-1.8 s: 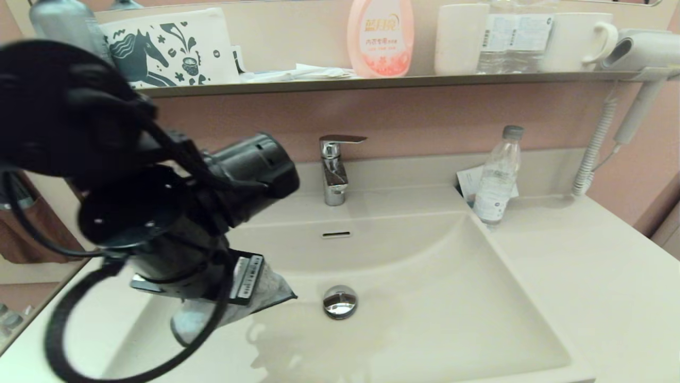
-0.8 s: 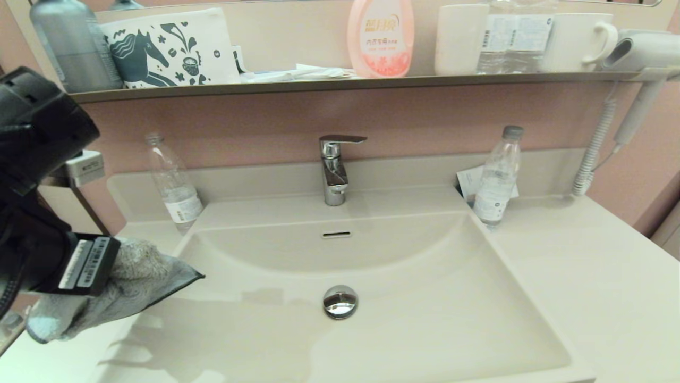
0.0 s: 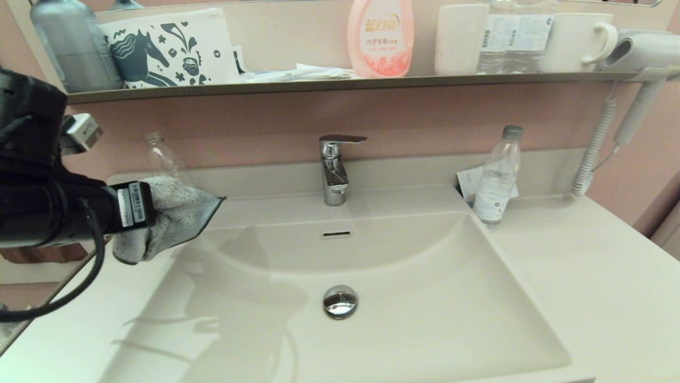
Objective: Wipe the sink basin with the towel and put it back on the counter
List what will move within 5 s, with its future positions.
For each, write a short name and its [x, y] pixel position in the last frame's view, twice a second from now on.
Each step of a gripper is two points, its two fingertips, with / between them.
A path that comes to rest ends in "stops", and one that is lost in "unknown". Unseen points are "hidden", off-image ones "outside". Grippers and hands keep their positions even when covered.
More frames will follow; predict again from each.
grey towel: [165, 216] [200, 192] [225, 205] [237, 210] [269, 209] [305, 208] [298, 210] [273, 212] [251, 212] [267, 212] [299, 212]
robot's left gripper: [147, 214]/[152, 213] [190, 190]/[194, 189] [220, 204]/[223, 203] [240, 216]/[243, 215] [284, 222]/[286, 221] [323, 215]/[326, 214] [309, 221]/[311, 220] [250, 226]/[253, 226] [225, 222]/[228, 222] [272, 215]/[275, 215] [311, 212]/[314, 212]

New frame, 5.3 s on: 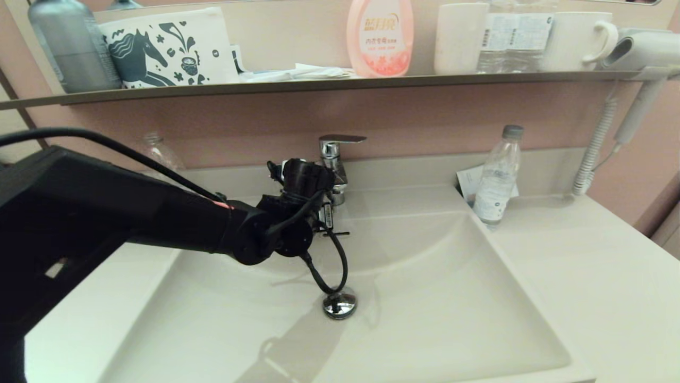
grey towel: [303, 213] [250, 212] [200, 214] [100, 243] [62, 300] [55, 336] [60, 344] stops
robot's left gripper: [305, 216]/[308, 216] [246, 215]/[249, 214] [194, 210]/[197, 210] [92, 234]/[98, 234] [10, 304]/[18, 303] [18, 346]/[41, 338] outside/[57, 307] [11, 306]/[56, 290] [111, 259]/[112, 258] outside outside

